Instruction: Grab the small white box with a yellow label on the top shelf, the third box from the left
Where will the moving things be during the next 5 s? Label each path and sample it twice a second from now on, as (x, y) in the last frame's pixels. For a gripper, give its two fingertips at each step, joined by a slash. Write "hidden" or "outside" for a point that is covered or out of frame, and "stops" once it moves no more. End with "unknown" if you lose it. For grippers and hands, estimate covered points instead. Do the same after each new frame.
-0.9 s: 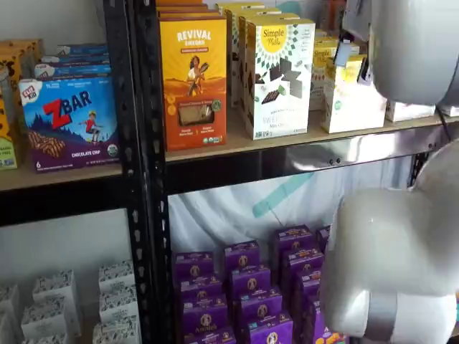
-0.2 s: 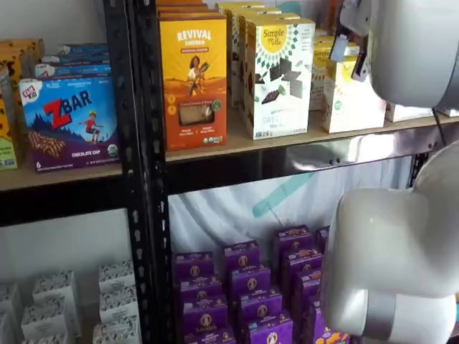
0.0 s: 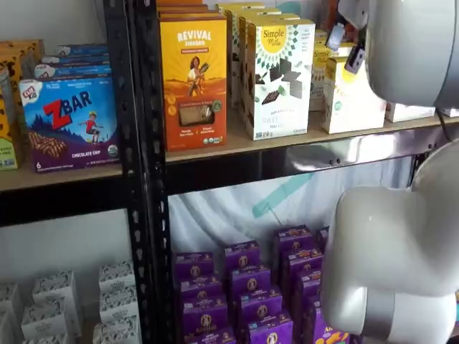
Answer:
small white box with yellow label: (354, 94) (354, 94) (354, 94) (354, 94) (354, 94) (354, 94) (355, 94) (357, 94) (361, 93) (373, 96) (378, 101)
robot gripper: (331, 49)/(350, 72) (331, 43)/(349, 68) (336, 57)/(355, 79) (338, 58)/(357, 80) (341, 60)/(358, 82) (343, 61)/(356, 83) (344, 63)/(353, 84) (347, 63)/(354, 84) (352, 62)/(358, 83) (364, 64)/(370, 86) (371, 69)/(376, 90)

